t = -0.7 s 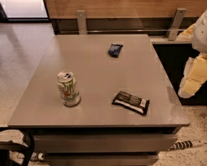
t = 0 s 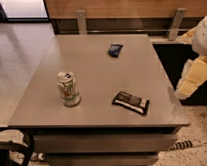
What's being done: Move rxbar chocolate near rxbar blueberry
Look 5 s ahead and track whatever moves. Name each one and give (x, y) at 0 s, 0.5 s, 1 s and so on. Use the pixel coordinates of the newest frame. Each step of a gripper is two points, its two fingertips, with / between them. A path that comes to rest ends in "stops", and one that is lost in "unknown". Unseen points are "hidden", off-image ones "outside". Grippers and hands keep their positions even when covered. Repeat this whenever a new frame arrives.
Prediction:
robot gripper: (179, 96)/(176, 40) (160, 101)/(169, 52) (142, 105)/(162, 65) (134, 107)/(157, 68) (125, 109)/(151, 72) (123, 111)/(149, 75) (120, 114)/(147, 78) (118, 116)/(145, 80) (117, 118)/(145, 82) (115, 120)/(144, 86) (114, 117)/(140, 88)

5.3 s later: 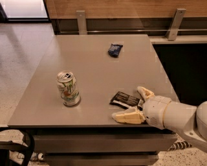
black chocolate rxbar: (128, 103) (125, 103) (125, 103) (130, 97) (142, 81) (151, 65) (154, 50) (145, 44) (137, 41) (134, 41) (132, 41)
robot gripper: (114, 116)/(138, 89) (116, 109)/(131, 92) (118, 105)/(128, 94) (124, 99)/(132, 89) (136, 83)/(145, 73) (146, 68)/(154, 58) (149, 53)/(156, 43) (140, 45)/(147, 36) (132, 41)/(138, 33) (129, 42)/(135, 34) (127, 42)/(134, 33)

